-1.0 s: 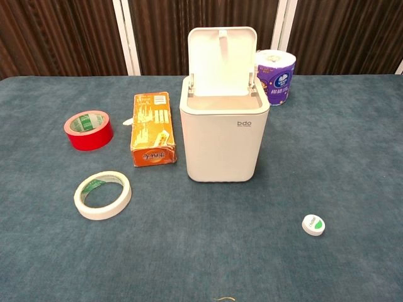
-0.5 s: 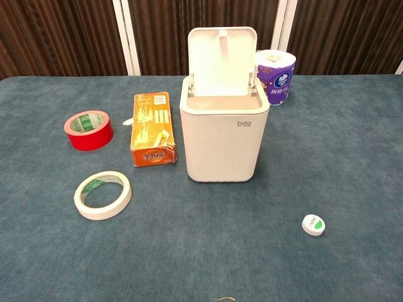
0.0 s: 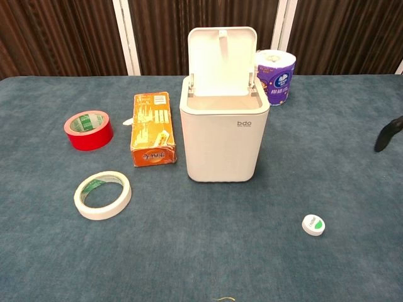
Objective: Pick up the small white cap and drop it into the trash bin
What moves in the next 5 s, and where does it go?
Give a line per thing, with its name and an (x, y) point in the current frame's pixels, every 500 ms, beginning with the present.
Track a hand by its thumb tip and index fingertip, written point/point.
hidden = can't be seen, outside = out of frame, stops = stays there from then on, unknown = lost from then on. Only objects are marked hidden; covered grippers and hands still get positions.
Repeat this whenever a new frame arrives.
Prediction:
small white bottle cap with green logo: (314, 225) (314, 225) (313, 225) (312, 225) (312, 223) (317, 217) (314, 174) (287, 91) (247, 69) (230, 82) hidden
silver and black robot hand: (402, 196)/(377, 150) (367, 227)/(329, 187) (339, 235)/(308, 203) (324, 235)/(299, 208) (319, 235)/(297, 212) (325, 229)/(308, 207) (319, 187)/(309, 163) (291, 106)/(284, 77) (254, 82)/(246, 54) (278, 92)/(266, 53) (375, 91)/(364, 24)

